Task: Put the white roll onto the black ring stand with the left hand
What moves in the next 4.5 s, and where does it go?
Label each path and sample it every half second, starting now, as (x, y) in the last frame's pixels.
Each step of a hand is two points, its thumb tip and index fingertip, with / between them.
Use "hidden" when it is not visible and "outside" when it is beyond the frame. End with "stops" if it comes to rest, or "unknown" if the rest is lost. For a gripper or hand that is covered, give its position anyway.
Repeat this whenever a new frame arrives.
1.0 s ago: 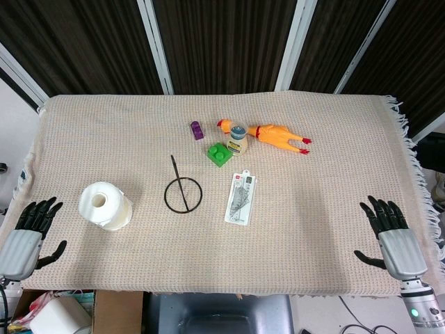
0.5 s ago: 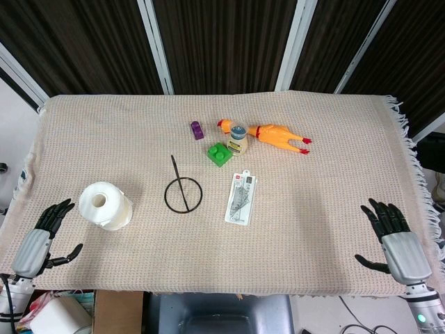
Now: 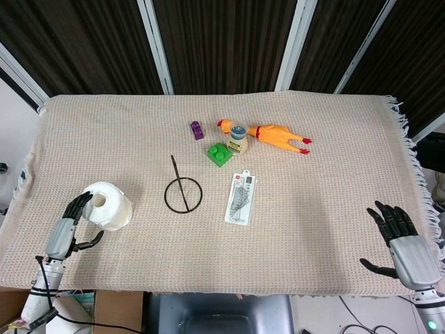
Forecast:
white paper roll: (106, 206) (106, 205) (104, 199) (97, 168) (137, 155) (159, 150) (166, 153) (170, 158) (171, 165) (175, 189)
left robot hand: (102, 232)/(92, 196) (110, 221)/(95, 185) (107, 210)/(96, 182) (96, 188)/(74, 155) (140, 177)/(122, 139) (163, 172)/(149, 132) (171, 174)/(160, 134) (174, 178)/(165, 138) (166, 181)/(154, 135) (145, 191)/(133, 147)

